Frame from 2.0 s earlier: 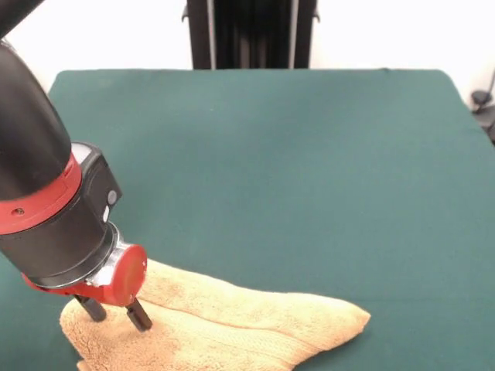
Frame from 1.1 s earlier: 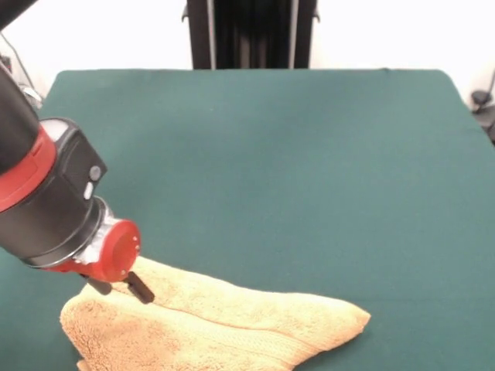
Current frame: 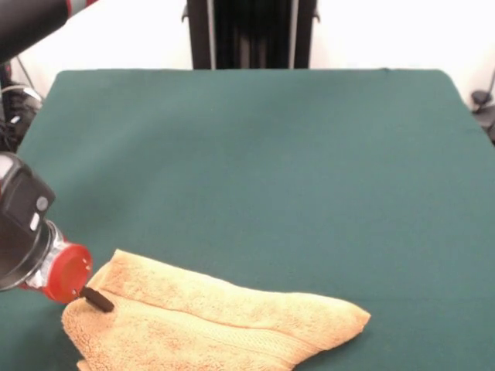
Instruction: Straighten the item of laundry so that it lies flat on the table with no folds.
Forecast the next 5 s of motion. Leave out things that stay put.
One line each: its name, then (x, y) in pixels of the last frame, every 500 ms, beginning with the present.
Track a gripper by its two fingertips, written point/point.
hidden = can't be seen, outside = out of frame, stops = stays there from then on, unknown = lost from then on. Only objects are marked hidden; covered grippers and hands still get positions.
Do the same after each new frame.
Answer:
orange towel: (197, 325) (197, 326) (195, 328) (192, 330) (187, 332) (187, 332) (190, 333) (196, 333) (206, 332) (215, 332) (231, 334)
robot gripper: (76, 291)/(109, 308) (79, 297)/(111, 315) (76, 302)/(108, 320) (70, 311)/(102, 327) (78, 333)/(90, 341) (80, 335)/(90, 342) (81, 334)/(94, 339) (87, 315)/(105, 319) (101, 298)/(122, 301) (121, 285)/(145, 287) (158, 271)/(181, 275)

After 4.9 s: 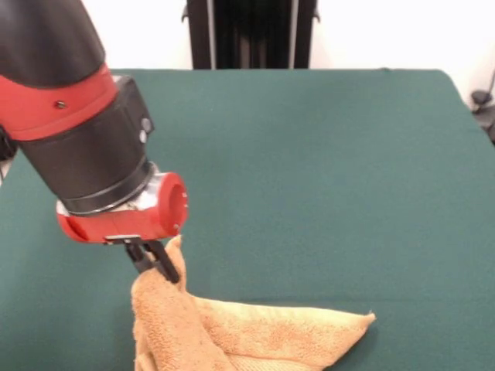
orange towel: (229, 335) (237, 329) (228, 317) (213, 308) (216, 312) (224, 315) (172, 298) (133, 279) (108, 286) (110, 329) (102, 334)
robot gripper: (152, 277)/(175, 281) (185, 250)/(207, 254) (176, 234)/(197, 238) (151, 235)/(169, 242) (166, 250)/(181, 260) (183, 266)/(197, 277) (131, 235)/(146, 245) (98, 200)/(115, 212) (68, 180)/(94, 203) (59, 149)/(125, 206) (115, 190)/(181, 233)

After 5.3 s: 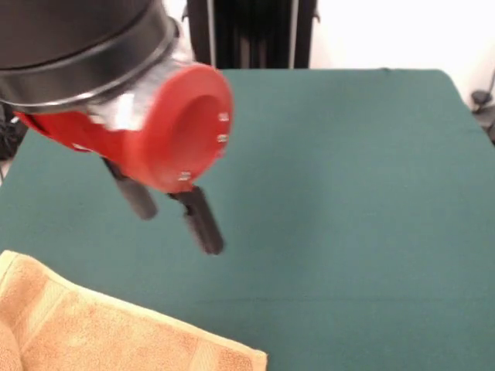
orange towel: (97, 336) (97, 336) (97, 336) (97, 336) (97, 336) (97, 336) (97, 337) (99, 339) (99, 342) (100, 347) (101, 353)
robot gripper: (148, 215)/(215, 250) (159, 294)/(224, 322) (156, 334)/(205, 360) (180, 339)/(223, 366) (203, 335)/(243, 359) (206, 335)/(245, 358) (209, 339)/(249, 360) (213, 345)/(238, 359) (216, 356)/(230, 363) (216, 366)/(230, 369) outside

